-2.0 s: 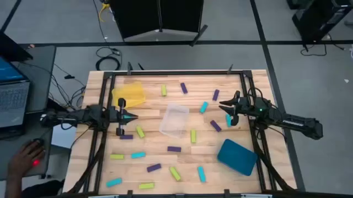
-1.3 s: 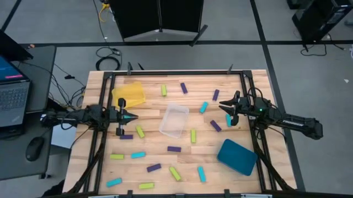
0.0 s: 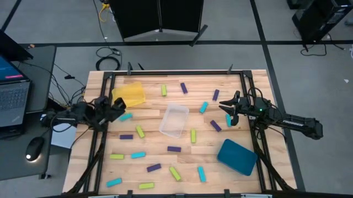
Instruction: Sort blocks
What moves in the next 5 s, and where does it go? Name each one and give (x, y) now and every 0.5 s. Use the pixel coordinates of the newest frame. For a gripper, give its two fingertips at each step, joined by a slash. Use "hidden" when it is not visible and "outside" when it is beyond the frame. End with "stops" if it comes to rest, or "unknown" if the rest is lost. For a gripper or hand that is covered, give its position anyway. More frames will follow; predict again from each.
robot's left gripper: (125, 111)/(124, 112) (130, 114)/(129, 116) (144, 134)/(144, 136) (136, 139)/(136, 141) (142, 125)/(141, 132) (142, 128)/(140, 137) (141, 128)/(139, 136) (142, 128)/(140, 135) (144, 129)/(144, 133) (141, 102)/(143, 105) (127, 90)/(134, 94)
robot's right gripper: (219, 106)/(219, 102) (222, 101)/(222, 97) (234, 94)/(234, 90) (234, 93)/(233, 89) (233, 92)/(233, 89) (233, 91)/(233, 88) (232, 92)/(231, 89) (232, 91)/(231, 88) (232, 90)/(232, 87) (232, 89)/(232, 86) (227, 92)/(227, 89)

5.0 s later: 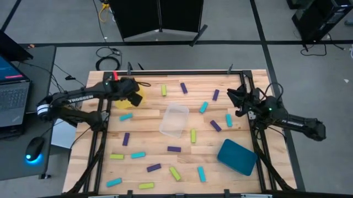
purple block: (216, 95) (216, 95) (216, 95) hidden hidden hidden hidden (189, 98) (178, 111) (172, 122) (172, 122)
robot's left gripper: (127, 90)/(134, 94) (133, 83)/(142, 89) (144, 79)/(152, 85) (145, 79)/(152, 85) (145, 78)/(153, 85) (146, 78)/(153, 84) (146, 78)/(154, 84) (146, 78)/(154, 83) (147, 77)/(155, 83) (142, 95)/(148, 102) (136, 123)/(140, 130)
robot's right gripper: (227, 92)/(227, 89) (216, 106)/(216, 102) (214, 94)/(216, 92) (212, 94)/(219, 92) (211, 95)/(221, 95) (214, 96)/(219, 95) (213, 96)/(216, 95) (186, 99)/(187, 97) (176, 112)/(178, 107) (178, 110)/(181, 101) (188, 105)/(191, 97)

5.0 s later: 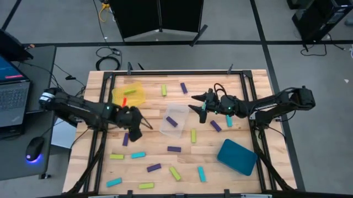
turquoise block: (138, 155) hidden hidden hidden hidden hidden (218, 132) (230, 147) (233, 156) stops
robot's left gripper: (136, 123)/(140, 130) (142, 145)/(144, 154) (139, 148)/(140, 159) (140, 150)/(140, 156) (149, 142)/(149, 146) (185, 127)/(185, 131) (222, 131)/(222, 135) (235, 149)/(234, 153) (234, 143)/(233, 153) (229, 138)/(228, 145) (208, 120)/(209, 126)
robot's right gripper: (188, 105)/(191, 97) (188, 105)/(191, 98) (188, 106)/(190, 98) (188, 105)/(190, 98) (189, 105)/(191, 98) (206, 105)/(206, 96) (231, 108)/(228, 97) (231, 107)/(229, 97) (231, 106)/(229, 96) (228, 105)/(227, 95) (224, 100)/(225, 91)

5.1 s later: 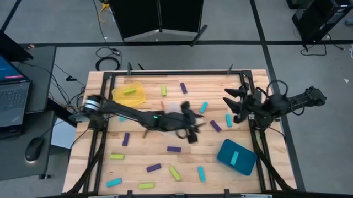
purple block: (216, 126) (216, 126) (216, 126) hidden hidden hidden hidden (177, 115) (176, 118) (175, 120) (174, 122)
robot's left gripper: (203, 116)/(205, 122) (171, 102)/(174, 108) (160, 100)/(163, 105) (159, 101)/(162, 106) (159, 101)/(162, 106) (159, 101)/(162, 106) (159, 101)/(162, 106) (159, 101)/(162, 106) (159, 103)/(162, 108) (154, 114)/(156, 119) (141, 128)/(145, 132)
robot's right gripper: (222, 98)/(224, 90) (204, 105)/(207, 99) (210, 117)/(214, 111) (211, 125)/(215, 118) (211, 127)/(216, 121) (212, 125)/(214, 122) (192, 120)/(193, 117) (174, 116)/(175, 113) (173, 116)/(176, 108) (194, 109)/(196, 102) (196, 112)/(198, 105)

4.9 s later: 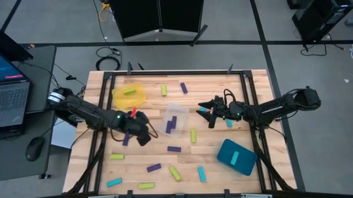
purple block: (126, 139) (126, 139) hidden hidden hidden hidden (153, 126) (174, 115) stops
robot's left gripper: (143, 127)/(146, 131) (129, 132)/(136, 136) (123, 137)/(131, 142) (124, 139)/(132, 143) (125, 138)/(132, 143) (128, 140)/(131, 142) (156, 122)/(158, 125) (174, 110)/(178, 115) (170, 108)/(176, 116) (156, 102)/(163, 110) (154, 106)/(160, 113)
robot's right gripper: (196, 111)/(198, 104) (196, 114)/(197, 107) (196, 114)/(198, 107) (196, 113)/(198, 107) (196, 113)/(198, 106) (196, 113)/(198, 106) (196, 112)/(198, 105) (197, 118)/(197, 110) (192, 122)/(195, 115) (190, 133)/(197, 127) (188, 139)/(197, 133)

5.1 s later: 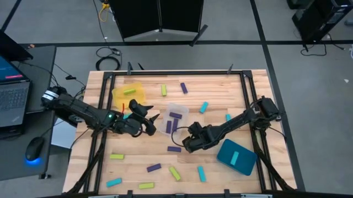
lime green block: hidden hidden hidden hidden (158, 102) (137, 94) (130, 94) (129, 100) stops
robot's left gripper: (153, 106)/(159, 114) (153, 106)/(159, 114) (151, 103)/(156, 111) (145, 99)/(151, 108) (134, 94)/(140, 102) (130, 91)/(136, 99) (130, 90)/(136, 98) (129, 91)/(136, 98) (129, 93)/(135, 101) (139, 115)/(142, 124) (130, 139)/(130, 148)
robot's right gripper: (189, 139)/(198, 133) (191, 140)/(198, 136) (193, 139)/(197, 138) (186, 121)/(190, 119) (155, 104)/(157, 101) (132, 93)/(134, 91) (130, 91)/(133, 87) (127, 91)/(133, 85) (134, 92)/(138, 85) (171, 104)/(173, 96) (196, 106)/(199, 98)

